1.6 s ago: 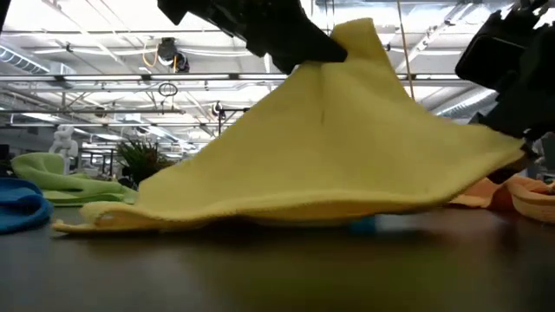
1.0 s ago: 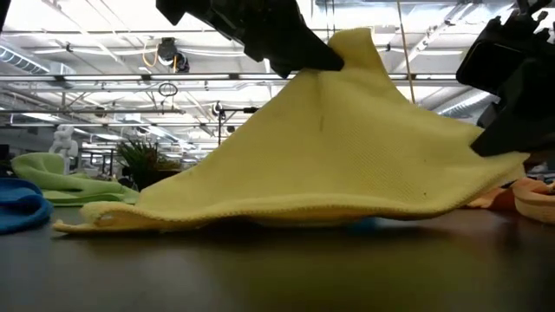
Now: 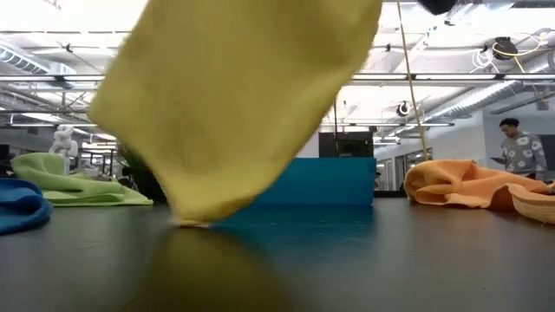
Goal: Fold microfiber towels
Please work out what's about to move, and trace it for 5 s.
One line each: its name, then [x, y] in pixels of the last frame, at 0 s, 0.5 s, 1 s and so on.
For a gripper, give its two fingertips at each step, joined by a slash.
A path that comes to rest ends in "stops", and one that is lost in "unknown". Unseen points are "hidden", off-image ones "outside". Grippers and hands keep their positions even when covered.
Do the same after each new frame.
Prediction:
yellow microfiber towel: [236, 85] [248, 115] [261, 144] [269, 168] [262, 167] [244, 172] [225, 173] [225, 176] [229, 180] stops
left gripper: outside outside outside [252, 93]/[249, 90] [237, 104]/[234, 101] [186, 128]/[183, 123] [139, 140]/[139, 134] [102, 115]/[113, 110] [66, 83]/[90, 79] [89, 136]/[151, 116] [83, 170]/[141, 143]
right gripper: outside outside outside [369, 103]/[376, 105] [352, 117]/[359, 121] [325, 149]/[333, 155] [314, 151]/[321, 158] stops

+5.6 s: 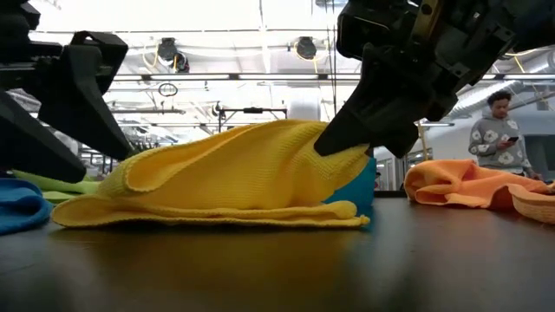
yellow microfiber towel: [230, 180] [230, 180] [231, 181] [232, 183] [219, 178] [207, 164] [226, 167] [242, 172] [240, 162] [228, 174] [221, 184]
left gripper: [82, 177]/[132, 157] [108, 176]/[152, 155] [112, 192]/[163, 160] [131, 207]/[160, 176] [135, 167]/[133, 158] [140, 117]/[138, 109] [177, 107]/[175, 101] [210, 105]/[207, 99] [202, 91]/[200, 85] [167, 129]/[165, 123] [124, 166]/[123, 158]
right gripper: [313, 147]/[321, 154] [313, 147]/[321, 154] [313, 148]/[321, 155] [314, 149]/[322, 156] [313, 144]/[320, 151] [301, 117]/[308, 123] [319, 105]/[325, 110] [333, 106]/[340, 110] [329, 85]/[336, 89] [319, 120]/[326, 127] [323, 145]/[331, 153]

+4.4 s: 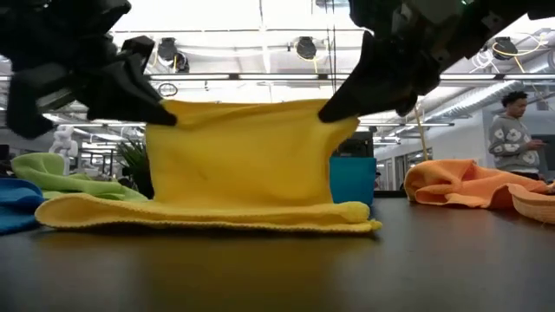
yellow microfiber towel: [229, 172] [222, 182] [220, 187] [191, 195] [176, 199] [173, 204] stops
left gripper: [175, 122]/[173, 116] [132, 158]/[132, 151] [102, 183]/[102, 174] [39, 205]/[61, 186] [0, 191]/[26, 175] [0, 139]/[30, 124] [34, 107]/[68, 102] [69, 75]/[105, 81] [147, 97]/[164, 96] [196, 125]/[201, 118] [199, 134]/[205, 129]
right gripper: [318, 115]/[325, 121] [323, 140]/[330, 148] [330, 151]/[338, 160] [363, 161]/[373, 171] [356, 156]/[364, 168] [318, 138]/[328, 147] [305, 134]/[313, 143] [292, 131]/[297, 139] [286, 140]/[291, 148] [304, 172]/[310, 176] [337, 190]/[346, 186]

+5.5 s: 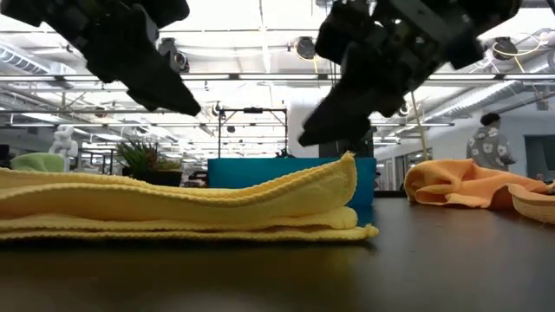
yellow microfiber towel: [171, 206] [171, 206] [170, 207] [178, 206] [198, 195] [219, 188] [254, 150] [274, 111] [282, 104] [288, 109] [293, 119]
left gripper: [195, 115]/[200, 108] [210, 140]/[216, 134] [211, 171]/[217, 164] [194, 186]/[200, 179] [156, 172]/[189, 168] [127, 177]/[154, 167] [187, 124]/[196, 117] [223, 79]/[225, 74] [232, 76]/[234, 72] [234, 87]/[236, 83] [241, 99]/[244, 94]
right gripper: [298, 140]/[304, 127] [291, 162]/[297, 167] [293, 178]/[317, 180] [301, 179]/[309, 180] [295, 149]/[301, 153] [304, 140]/[309, 146] [312, 91]/[317, 95] [324, 61]/[329, 64] [331, 58]/[336, 62] [333, 55]/[338, 59] [336, 67]/[342, 70]

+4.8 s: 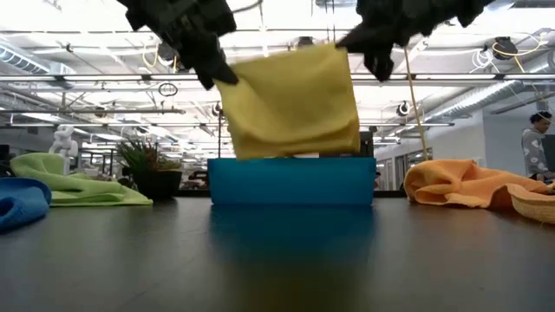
yellow microfiber towel: [291, 104] [295, 141] [290, 169] [291, 156] [291, 142] [291, 129] [290, 138] [292, 161] [293, 179] hidden hidden
left gripper: [236, 84]/[238, 80] [250, 120]/[252, 116] [248, 158]/[251, 153] [245, 140]/[248, 135] [243, 122]/[245, 118] [240, 104]/[243, 100] [246, 123]/[249, 118] [248, 151]/[251, 147] [240, 174]/[247, 170] [243, 164]/[249, 160] [249, 106]/[253, 101]
right gripper: [335, 44]/[340, 48] [339, 101]/[345, 104] [337, 141]/[343, 144] [341, 120]/[346, 123] [345, 99]/[350, 102] [349, 77]/[354, 81] [344, 106]/[350, 109] [340, 139]/[345, 142] [339, 157]/[345, 163] [344, 126]/[350, 135] [359, 87]/[358, 98]

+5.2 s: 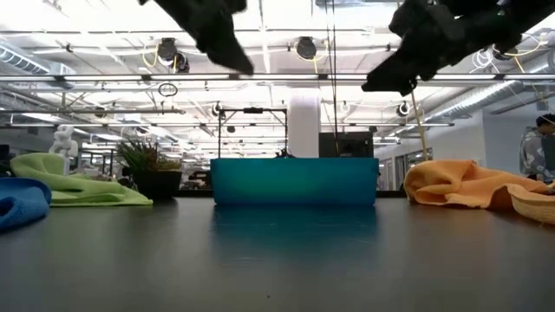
orange microfiber towel: [465, 185] [465, 185] [465, 185] [465, 185] [465, 185] [465, 185] [465, 185] [465, 185] [463, 185] [434, 177] [379, 155]
left gripper: [249, 75]/[253, 69] [245, 49]/[246, 39] [243, 31]/[240, 16] [241, 41]/[239, 28] [241, 40]/[239, 27] [240, 45]/[238, 32] [239, 44]/[237, 31] [239, 44]/[237, 31] [240, 44]/[238, 31] [250, 51]/[249, 37] [266, 80]/[269, 67]
right gripper: [367, 76]/[362, 88] [349, 127]/[351, 135] [331, 163]/[338, 168] [312, 140]/[316, 145] [276, 168]/[279, 174] [271, 148]/[277, 154] [351, 124]/[356, 122] [421, 168]/[418, 160] [455, 193]/[449, 184] [413, 155]/[413, 151] [363, 88]/[368, 89]

